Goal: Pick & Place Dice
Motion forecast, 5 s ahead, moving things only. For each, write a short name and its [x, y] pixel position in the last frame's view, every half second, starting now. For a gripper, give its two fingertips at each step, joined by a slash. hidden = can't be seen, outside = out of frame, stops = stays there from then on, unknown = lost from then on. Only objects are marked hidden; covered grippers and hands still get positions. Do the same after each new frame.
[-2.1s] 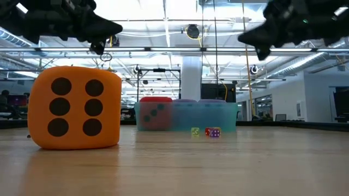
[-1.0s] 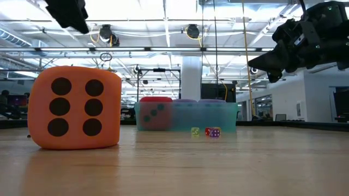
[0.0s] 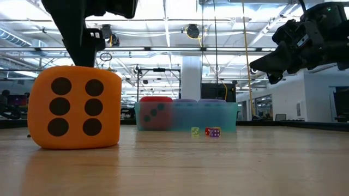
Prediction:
large orange foam die: [75, 108] [74, 107] [73, 107] [70, 107] [71, 105] [78, 104] [110, 100] [108, 103] [105, 108] stops
robot's left gripper: [91, 81]/[78, 50] [91, 83]/[80, 53] [95, 81]/[85, 56] [92, 101]/[77, 73] [92, 122]/[77, 107] [96, 125]/[82, 108] [133, 96]/[128, 75] [133, 86]/[129, 73] [130, 75]/[120, 67] [135, 64]/[104, 55] [130, 74]/[89, 68]

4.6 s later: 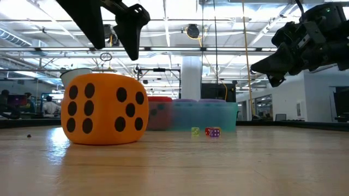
large orange foam die: [105, 109] [105, 109] [110, 105] [106, 109] [115, 100] [168, 58] [182, 75] [180, 96] [179, 101] [179, 109] [178, 108]
translucent teal plastic bin: [187, 117] [187, 117] [187, 117] [187, 117] [187, 117] [187, 117] [186, 117] [180, 117] stops
large red foam die: [156, 113] [156, 113] [156, 113] [156, 113] [156, 113] [156, 113] [155, 113] [149, 113] stops
robot's left gripper: [136, 63]/[104, 53] [130, 80]/[88, 74] [131, 94]/[87, 88] [123, 128]/[72, 122] [127, 111]/[89, 107] [179, 53]/[178, 48] [192, 83]/[194, 83] [183, 99]/[183, 102] [180, 114]/[178, 118] stops
robot's right gripper: [253, 63]/[253, 63] [253, 64]/[253, 64] [253, 64]/[253, 64] [253, 66]/[253, 66] [253, 66]/[253, 66] [253, 66]/[253, 66] [253, 66]/[253, 66] [253, 67]/[253, 67] [253, 66]/[253, 66] [236, 58]/[236, 58] [217, 68]/[217, 68]

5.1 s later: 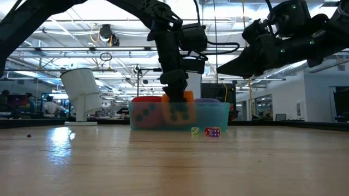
large orange foam die: [178, 108] [177, 102] [178, 101] [178, 101] [179, 101] [177, 102] [177, 103] [176, 103] stops
translucent teal plastic bin: [179, 117] [178, 117] [178, 117] [178, 117] [177, 117] [176, 117] [176, 117] [176, 116] [174, 116] stops
large red foam die: [148, 113] [146, 113] [146, 113] [146, 113] [145, 113] [144, 113] [144, 113] [144, 113] [141, 112] [139, 112] [139, 112]
robot's left gripper: [181, 111]/[178, 114] [180, 105]/[178, 106] [184, 104]/[182, 105] [184, 104]/[182, 105] [186, 104]/[182, 104] [185, 104]/[182, 105] [186, 103]/[182, 106] [186, 103]/[182, 105] [185, 105]/[182, 103] [186, 105]/[183, 101] [187, 105]/[185, 95]
robot's right gripper: [217, 68]/[217, 68] [217, 69]/[217, 69] [205, 80]/[205, 80] [190, 79]/[190, 79] [187, 81]/[187, 81] [188, 89]/[188, 89] [189, 93]/[189, 93] [189, 94]/[189, 94] [191, 97]/[191, 97] [191, 100]/[191, 100] [191, 100]/[191, 100]

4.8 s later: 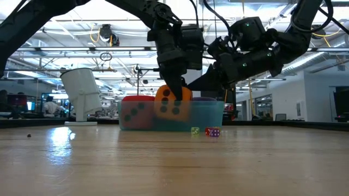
large orange foam die: [173, 103] [175, 103] [176, 103] [177, 102] [175, 102] [174, 102] [172, 102] [171, 90] [172, 84] [177, 83] [176, 65]
large purple foam die: [203, 113] [204, 112] [204, 112] [205, 111] [207, 111] [208, 111] [208, 110] [206, 112] [205, 113] [209, 113] [210, 113]
robot's left gripper: [186, 105]/[184, 95] [182, 105]/[181, 104] [185, 102]/[183, 102] [188, 103]/[186, 101] [192, 102]/[187, 95] [188, 104]/[178, 100] [188, 104]/[179, 100] [187, 101]/[175, 93] [190, 100]/[179, 90] [191, 98]/[183, 92] [194, 97]/[183, 89]
robot's right gripper: [191, 100]/[191, 100] [191, 101]/[191, 101] [190, 101]/[190, 101] [193, 81]/[193, 81] [192, 86]/[192, 86] [189, 96]/[189, 96] [189, 98]/[189, 98] [193, 104]/[193, 104] [192, 103]/[192, 103] [197, 85]/[197, 85] [200, 84]/[200, 84]

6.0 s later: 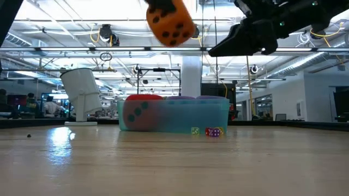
large orange foam die: [171, 22] [175, 55] [177, 76] [179, 78] [182, 81] [182, 86] [181, 90] [180, 89] [180, 82] [183, 80] [187, 80]
robot's left gripper: [191, 32]/[175, 11] [190, 84]/[180, 81] [193, 83]/[189, 78] [193, 91]/[187, 90] [200, 90]/[194, 89] [199, 97]/[192, 97] [201, 94]/[193, 94] [196, 93]/[187, 95] [198, 82]/[189, 81] [197, 79]/[189, 77] [197, 75]/[190, 70]
robot's right gripper: [210, 51]/[209, 50] [214, 53]/[213, 51] [213, 54]/[213, 53] [199, 54]/[199, 54] [193, 54]/[193, 54] [185, 68]/[185, 68] [188, 80]/[188, 80] [190, 84]/[190, 84] [191, 87]/[191, 87] [192, 88]/[192, 88] [193, 92]/[193, 92]

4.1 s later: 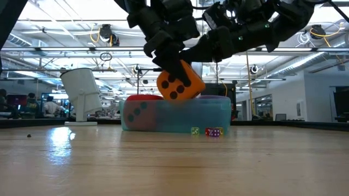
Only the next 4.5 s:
large orange foam die: [181, 81] [184, 80] [187, 79] [185, 76] [182, 86] [179, 89] [176, 83] [173, 88] stops
large red foam die: [143, 112] [143, 112] [143, 112] [143, 112] [142, 112] [140, 112] [135, 112] stops
robot's left gripper: [198, 81]/[189, 79] [197, 79]/[189, 77] [197, 75]/[190, 70] [194, 68]/[187, 63] [189, 80]/[181, 76] [195, 84]/[187, 79] [201, 78]/[193, 62] [207, 71]/[199, 56] [184, 47]/[173, 33] [169, 39]/[166, 35]
robot's right gripper: [191, 87]/[191, 87] [192, 89]/[192, 89] [193, 92]/[193, 92] [192, 90]/[192, 90] [187, 74]/[187, 74] [191, 71]/[191, 71] [192, 74]/[192, 74] [192, 77]/[192, 77] [192, 71]/[192, 71] [213, 48]/[213, 48]

